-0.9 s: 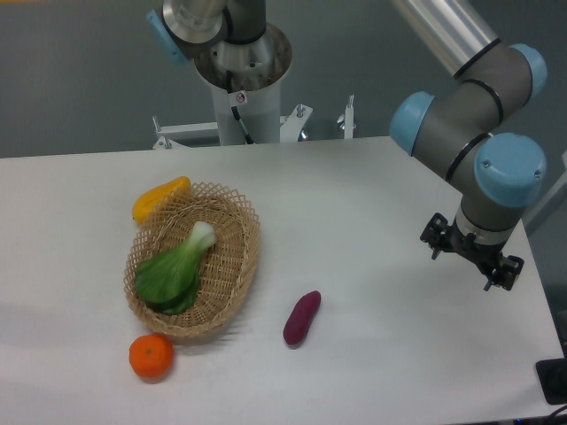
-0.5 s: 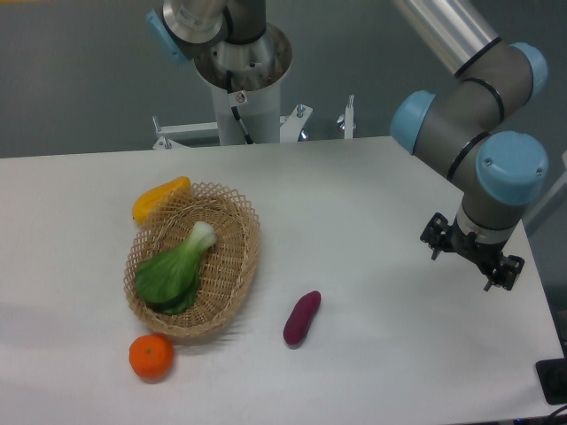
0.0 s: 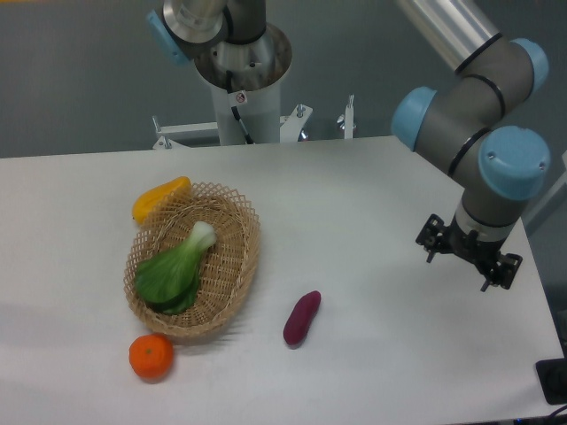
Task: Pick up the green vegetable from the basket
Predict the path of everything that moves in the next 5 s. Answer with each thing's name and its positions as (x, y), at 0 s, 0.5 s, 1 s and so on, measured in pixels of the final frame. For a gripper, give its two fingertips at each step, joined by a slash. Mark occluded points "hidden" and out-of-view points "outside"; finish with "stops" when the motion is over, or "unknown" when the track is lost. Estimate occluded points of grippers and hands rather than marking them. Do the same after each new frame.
green bok choy: (174, 271) (174, 271) (174, 271) (174, 271) (174, 271) (174, 271) (173, 271) (180, 271) (215, 276) (289, 285) (351, 285)
gripper: (486, 284)/(436, 258) (404, 296)/(355, 271) (292, 285)/(249, 257) (224, 268)/(188, 239) (199, 270)/(164, 242) (211, 268)/(174, 242) (201, 263)/(175, 244) (187, 252)/(187, 252) (223, 253)/(223, 253) (300, 265)/(300, 265) (371, 262)/(371, 262)

